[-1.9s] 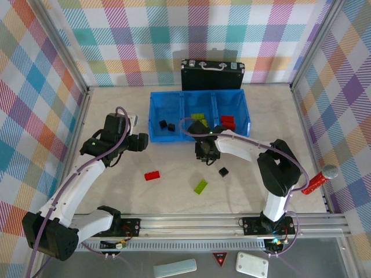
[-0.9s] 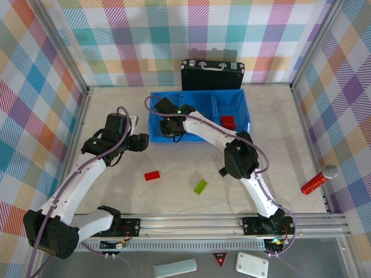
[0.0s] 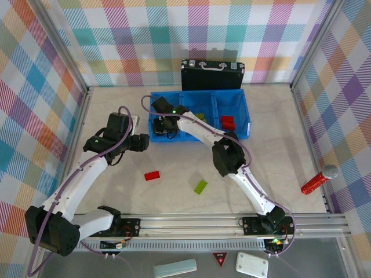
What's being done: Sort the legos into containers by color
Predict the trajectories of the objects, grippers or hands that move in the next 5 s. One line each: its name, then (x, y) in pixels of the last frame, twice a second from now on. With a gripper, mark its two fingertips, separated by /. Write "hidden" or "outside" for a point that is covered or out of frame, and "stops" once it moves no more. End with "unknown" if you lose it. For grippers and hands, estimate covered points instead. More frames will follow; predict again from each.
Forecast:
black lego brick: (223, 172) (223, 172) (223, 172) (223, 172) (223, 172) (223, 172) (223, 172) (223, 172) (224, 172) (224, 171) (209, 162)
robot's right gripper: (157, 131)/(163, 130) (156, 130)/(164, 129) (158, 130)/(167, 130) (169, 131)/(179, 130) (190, 145)/(200, 143) (210, 160)/(220, 159) (219, 166)/(229, 162) (219, 171)/(228, 167) (220, 172)/(227, 169) (221, 172)/(227, 169) (208, 162)/(214, 159)

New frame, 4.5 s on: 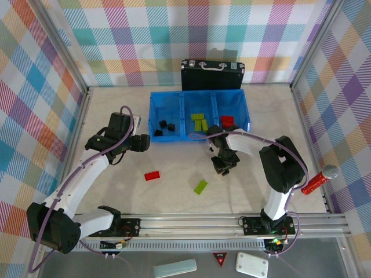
black lego brick: (224, 171) (209, 162) (193, 152) (180, 142) (170, 131) (169, 132) (169, 133) (168, 133) (169, 134) hidden (169, 134)
robot's left gripper: (128, 137)/(145, 140) (128, 137)/(145, 140) (127, 136)/(144, 139) (126, 136)/(143, 138) (125, 136)/(143, 138) (125, 136)/(143, 138) (125, 136)/(143, 138) (125, 136)/(143, 138) (125, 136)/(142, 138) (123, 135)/(141, 137) (120, 134)/(138, 136)
robot's right gripper: (221, 172)/(227, 169) (208, 162)/(213, 159) (186, 151)/(191, 148) (178, 141)/(184, 140) (167, 131)/(173, 131) (167, 131)/(172, 131) (168, 131)/(175, 130) (167, 130)/(176, 129) (163, 129)/(173, 128) (164, 150)/(171, 145) (165, 171)/(166, 164)

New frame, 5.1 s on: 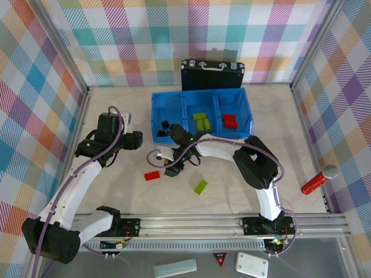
red lego brick: (152, 175) (152, 176) (151, 176) (151, 177) (163, 170) (174, 163) (198, 147) (222, 130) (228, 121) (225, 118) (224, 119)
robot's right gripper: (165, 174)/(165, 166) (160, 179)/(157, 169) (156, 179)/(154, 172) (155, 177)/(154, 173) (160, 174)/(159, 170) (174, 166)/(176, 162) (201, 151)/(204, 148) (227, 131)/(231, 130) (231, 117)/(234, 117) (224, 114)/(227, 114) (223, 117)/(227, 117)

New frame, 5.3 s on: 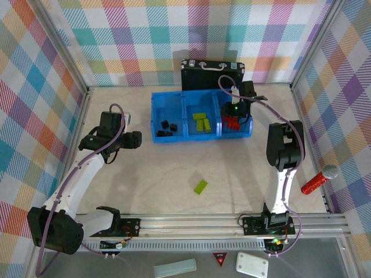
robot's right gripper: (222, 113)/(228, 114) (219, 115)/(225, 115) (212, 135)/(219, 133) (207, 164)/(216, 158) (201, 187)/(214, 172) (198, 193)/(210, 176) (195, 195)/(206, 177) (195, 197)/(206, 181) (195, 193)/(203, 182) stops

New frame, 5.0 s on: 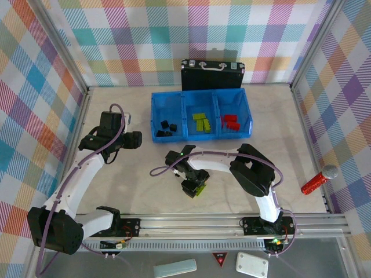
blue three-compartment bin: (201, 115) (201, 115) (201, 115) (201, 115) (201, 115) (202, 116) (204, 117) (207, 119) (217, 124) (227, 129) (225, 124)
black lego brick: (161, 134) (161, 134) (161, 134) (161, 134) (161, 134) (162, 136) (163, 138) (166, 140) (176, 146) (187, 151) (184, 146)
black lego brick: (169, 134) (169, 134) (169, 134) (169, 134) (169, 134) (170, 136) (171, 138) (174, 140) (184, 145) (194, 151) (191, 146)
red lego brick: (223, 121) (223, 121) hidden (223, 121) (223, 121) hidden hidden hidden hidden (254, 140) (251, 136)
green lego brick: (199, 189) (195, 180) (195, 150) (199, 128) (198, 114) (199, 114) (200, 115) (203, 117) (213, 124) (224, 131) (222, 127)
robot's right gripper: (195, 194)/(203, 183) (192, 183)/(200, 174) (190, 151)/(202, 146) (194, 128)/(206, 125) (193, 111)/(204, 110) (194, 106)/(204, 106) (192, 105)/(206, 104) (198, 109)/(216, 108) (223, 123)/(243, 122) (215, 117)/(234, 116) (213, 113)/(231, 112)

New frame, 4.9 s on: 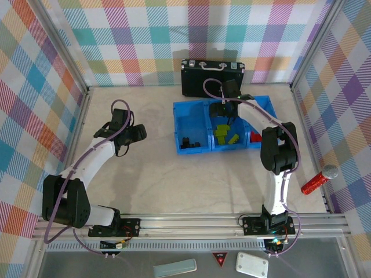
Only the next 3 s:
blue three-compartment bin: (225, 125) (223, 124) (222, 122) (221, 122) (221, 121) (220, 120) (219, 118)
red lego brick: (252, 137) (250, 135) (248, 133) (246, 134) (246, 133) (246, 131) (245, 129)
green lego brick: (223, 127) (221, 126) (219, 125) (217, 125) (217, 125) stops
robot's left gripper: (126, 136)/(140, 132) (126, 137)/(141, 133) (128, 136)/(141, 132) (128, 135)/(140, 131) (124, 136)/(140, 132) (114, 142)/(133, 139) (120, 139)/(140, 139)
robot's right gripper: (213, 113)/(231, 112) (211, 112)/(229, 111) (209, 109)/(228, 108) (208, 107)/(220, 107) (217, 114)/(237, 112) (247, 141)/(269, 140) (245, 139)/(264, 139)

